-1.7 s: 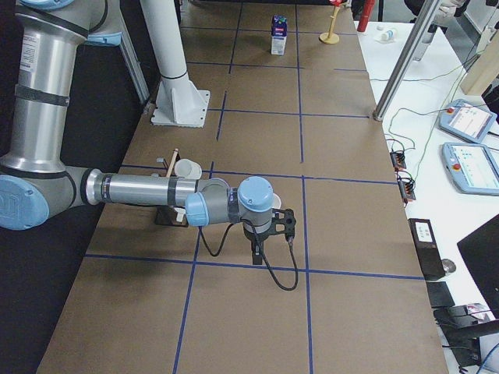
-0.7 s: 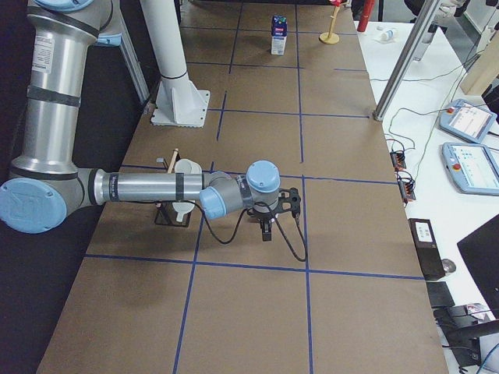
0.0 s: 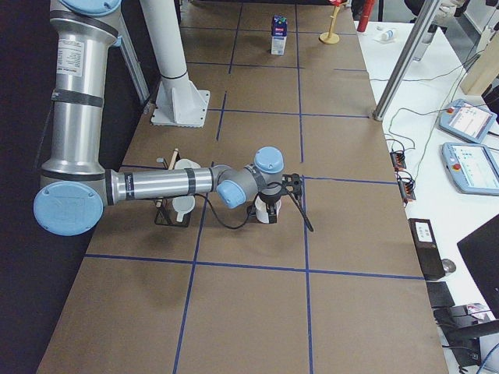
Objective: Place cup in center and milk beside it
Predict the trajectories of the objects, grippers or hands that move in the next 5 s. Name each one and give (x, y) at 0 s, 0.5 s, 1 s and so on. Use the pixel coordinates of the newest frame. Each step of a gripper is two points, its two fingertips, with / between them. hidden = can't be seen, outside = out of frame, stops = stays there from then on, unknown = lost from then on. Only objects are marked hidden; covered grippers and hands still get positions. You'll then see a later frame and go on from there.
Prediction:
white mug with dark handle: (267, 210) (268, 209) (269, 208) (276, 198) (288, 171) (296, 132) (297, 114) (293, 112) stops
robot's right gripper: (269, 199)/(272, 220) (265, 205)/(268, 224) (269, 211)/(271, 223) (273, 210)/(274, 211) (294, 174)/(294, 175) (298, 134)/(298, 135) (295, 119)/(295, 119) (291, 119)/(291, 119) (291, 118)/(290, 120) (298, 106)/(296, 116) (310, 104)/(308, 118)

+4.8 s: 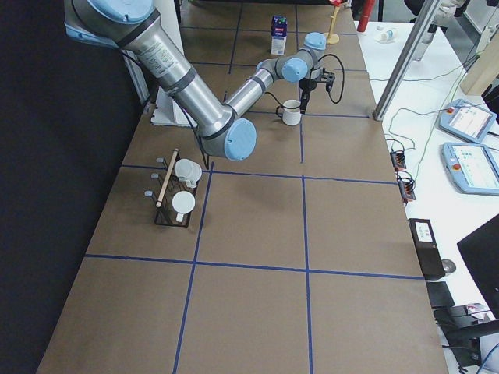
blue and white milk carton: (278, 35) (278, 35) (278, 35) (278, 35) (278, 35) (278, 35) (278, 35) (281, 35) (284, 35) (288, 35) (288, 52)
robot's left gripper: outside/(267, 1) outside/(275, 0) outside outside outside (291, 8)/(289, 14) (286, 19)/(284, 25) (283, 23)/(281, 30) (283, 26)/(282, 30) (289, 26)/(289, 29) (293, 37)/(293, 40)
robot's right gripper: (305, 100)/(302, 113) (316, 121)/(317, 137) (313, 174)/(319, 195) (273, 224)/(280, 249) (259, 235)/(264, 261) stops

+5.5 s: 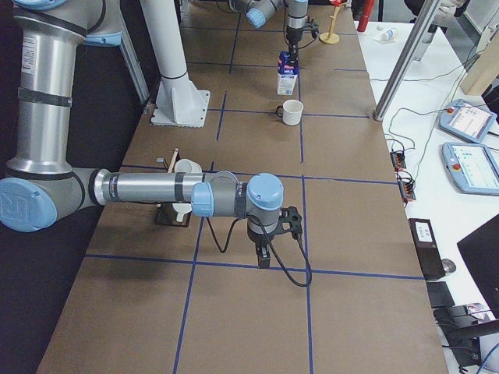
blue and white milk carton: (287, 74) (290, 82) (292, 88) stops
robot's left gripper: (292, 64)/(292, 68) (294, 76)/(295, 80) (296, 79)/(296, 84) (297, 71)/(298, 82) (299, 48)/(298, 57) (301, 18)/(297, 25) outside/(285, 4) outside/(270, 1) outside/(263, 1) stops

